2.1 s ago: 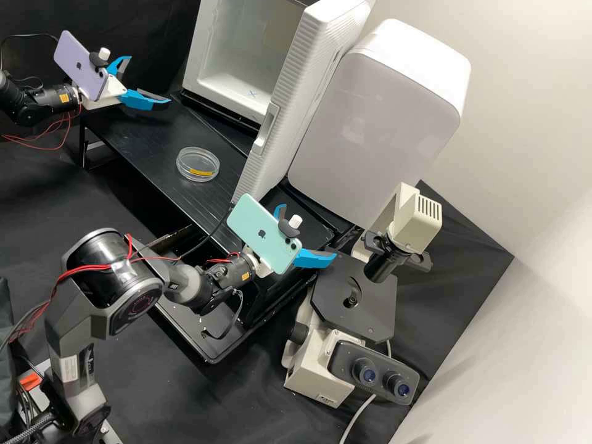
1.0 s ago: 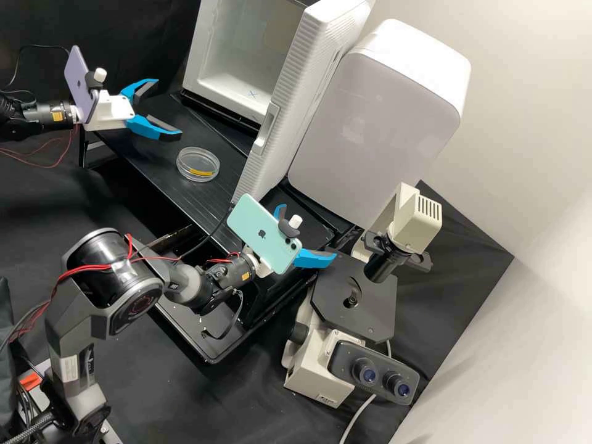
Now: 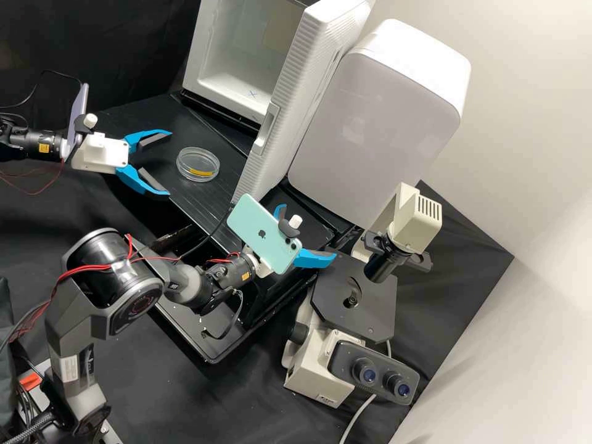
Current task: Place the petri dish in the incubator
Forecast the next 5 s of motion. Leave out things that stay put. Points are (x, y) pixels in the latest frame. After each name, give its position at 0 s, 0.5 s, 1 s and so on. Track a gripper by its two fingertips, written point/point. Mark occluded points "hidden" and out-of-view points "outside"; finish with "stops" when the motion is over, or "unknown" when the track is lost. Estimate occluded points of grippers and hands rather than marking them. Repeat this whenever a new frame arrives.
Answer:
robot's left gripper: (160, 191)/(163, 134) (161, 192)/(161, 144) (166, 181)/(160, 139) (175, 179)/(166, 132) (175, 185)/(167, 135) (178, 184)/(168, 133) (184, 185)/(175, 137) (189, 186)/(182, 137) (192, 186)/(185, 136) (192, 192)/(190, 154) (190, 190)/(187, 154)

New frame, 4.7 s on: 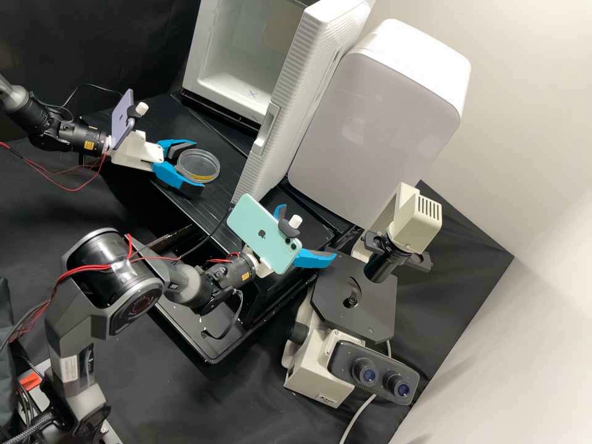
robot's left gripper: (192, 190)/(189, 154) (190, 191)/(186, 154) (191, 189)/(185, 150) (191, 189)/(184, 147) (193, 187)/(183, 145) (194, 188)/(185, 145) (199, 176)/(195, 157) stops

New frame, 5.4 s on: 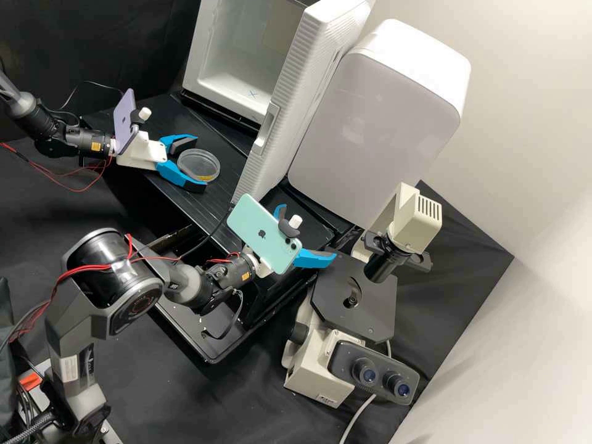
clear petri dish: (198, 166) (199, 165) (199, 164) (198, 158) (194, 149) (191, 117) (199, 100) (209, 90) (219, 80) (228, 71) (233, 78)
robot's left gripper: (202, 174)/(197, 155) (202, 173)/(196, 154) (202, 173)/(197, 153) (202, 173)/(197, 153) (199, 160)/(191, 142) (198, 128)/(185, 111) (204, 109)/(193, 91) (205, 103)/(194, 84) (214, 92)/(202, 73) (233, 82)/(219, 63) (250, 91)/(237, 73)

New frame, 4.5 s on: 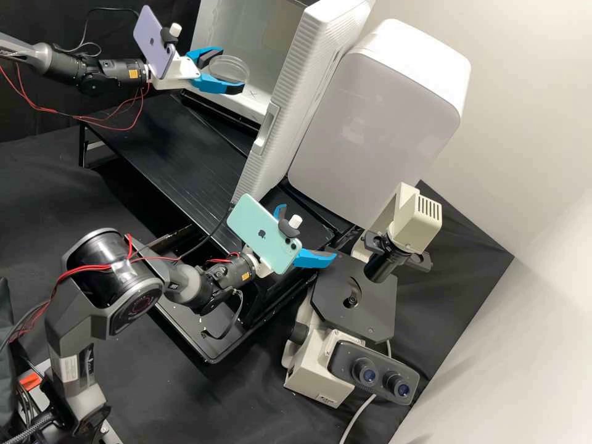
clear petri dish: (228, 71) (233, 78) (238, 85) (241, 81) (247, 87) (249, 93) (252, 93) (251, 91) stops
robot's left gripper: (233, 82)/(219, 63) (250, 91)/(237, 73) (247, 93)/(231, 76) (248, 88)/(231, 72) (255, 93)/(238, 77) (254, 100)/(236, 84) (259, 99)/(241, 84) (262, 97)/(244, 82) (266, 104)/(225, 69) stops

